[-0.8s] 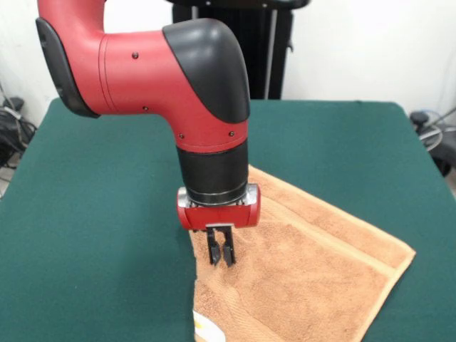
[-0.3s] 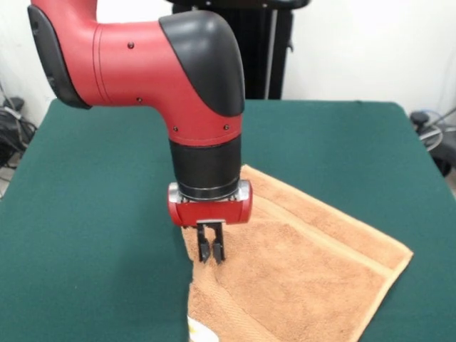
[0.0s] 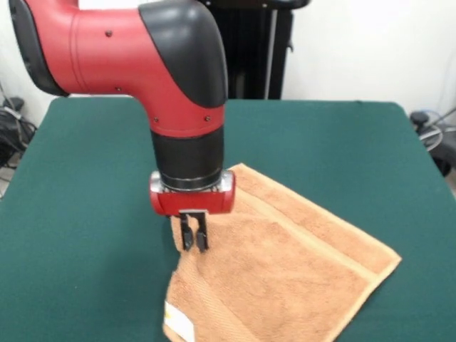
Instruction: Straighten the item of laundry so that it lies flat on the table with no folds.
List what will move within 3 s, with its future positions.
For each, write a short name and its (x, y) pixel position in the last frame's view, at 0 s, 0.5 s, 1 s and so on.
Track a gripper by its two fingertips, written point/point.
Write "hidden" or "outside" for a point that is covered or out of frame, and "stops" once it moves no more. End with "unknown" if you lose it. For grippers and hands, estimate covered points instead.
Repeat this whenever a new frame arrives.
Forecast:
orange towel: (264, 264) (232, 262) (183, 262) (159, 265) (151, 268) stops
gripper: (201, 253)/(201, 253) (165, 234)/(165, 234) (122, 216)/(122, 216) (104, 214)/(101, 214) (128, 220)/(96, 218) (130, 220)/(97, 218) (169, 230)/(137, 230)

